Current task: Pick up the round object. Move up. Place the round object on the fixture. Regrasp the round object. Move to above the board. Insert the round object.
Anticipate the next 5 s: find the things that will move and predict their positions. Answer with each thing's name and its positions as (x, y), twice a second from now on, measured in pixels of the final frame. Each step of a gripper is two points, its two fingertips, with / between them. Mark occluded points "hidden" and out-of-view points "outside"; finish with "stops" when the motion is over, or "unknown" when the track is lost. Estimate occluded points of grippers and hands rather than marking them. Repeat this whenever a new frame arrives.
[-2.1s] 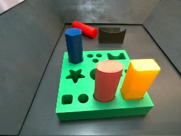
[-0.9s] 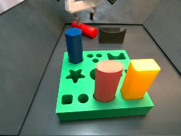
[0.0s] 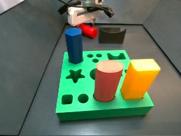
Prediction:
red cylinder: (85, 30) (85, 29) (85, 29) (85, 24) (86, 16) (86, 7) (87, 0) (95, 0) (102, 0) (108, 0) (113, 0)
gripper: (91, 30)/(81, 35) (88, 31)/(83, 33) (88, 31)/(83, 34) (88, 27)/(83, 29) (88, 20)/(83, 21) (89, 10)/(83, 12) outside/(83, 1) outside/(91, 0) outside/(97, 0) (113, 1)/(103, 1) (118, 3)/(109, 4)

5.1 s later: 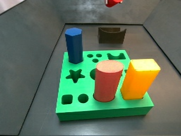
red cylinder: (113, 0) (113, 2) (113, 6) (113, 14) (114, 22) (114, 25) stops
gripper: (119, 4)/(110, 4) (120, 3)/(111, 4) (118, 12)/(109, 12) (117, 27)/(109, 27) (117, 31)/(109, 31) (122, 30)/(105, 29) (125, 17)/(107, 16) (130, 6)/(110, 4) outside outside outside

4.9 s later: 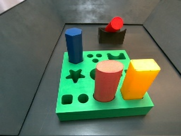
red cylinder: (113, 26) (113, 26) (113, 26) (113, 26) (113, 26) (113, 26) (113, 26) (116, 10) (115, 0) (111, 0) (100, 0)
gripper: outside outside outside outside (127, 7)/(107, 6) (124, 22)/(106, 22) (119, 26)/(111, 26) (122, 10)/(113, 10) outside outside outside

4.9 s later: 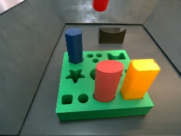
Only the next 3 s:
red cylinder: (102, 0) (93, 0) (94, 0) (107, 14) (106, 29) (105, 42) (103, 52)
gripper: outside outside outside outside (118, 19)/(100, 17) (115, 34)/(99, 32) (112, 45)/(97, 42)

